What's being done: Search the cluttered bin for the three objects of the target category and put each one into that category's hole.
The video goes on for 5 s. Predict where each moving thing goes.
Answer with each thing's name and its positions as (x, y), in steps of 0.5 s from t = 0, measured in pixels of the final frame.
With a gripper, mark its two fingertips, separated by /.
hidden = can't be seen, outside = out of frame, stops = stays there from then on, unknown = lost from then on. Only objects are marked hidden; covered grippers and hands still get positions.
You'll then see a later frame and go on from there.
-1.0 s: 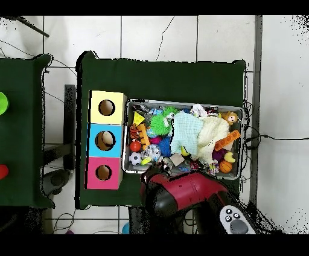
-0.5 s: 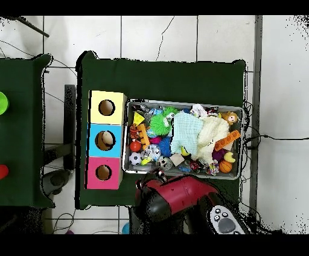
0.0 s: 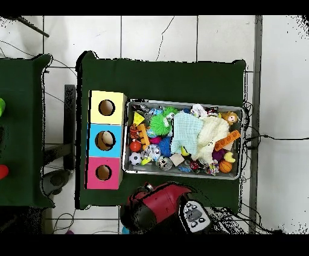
green plastic cup: (0, 107) (0, 107) (0, 107) (0, 105) (0, 105) (0, 105) (0, 104) (0, 102) stops
gripper: (144, 187)/(144, 187) (142, 194)/(149, 188) (146, 196)/(153, 190) (147, 195)/(154, 189) (148, 189)/(155, 184) (149, 186)/(155, 181) (148, 184)/(154, 178) (150, 182)/(156, 176) (153, 177)/(160, 172) stops

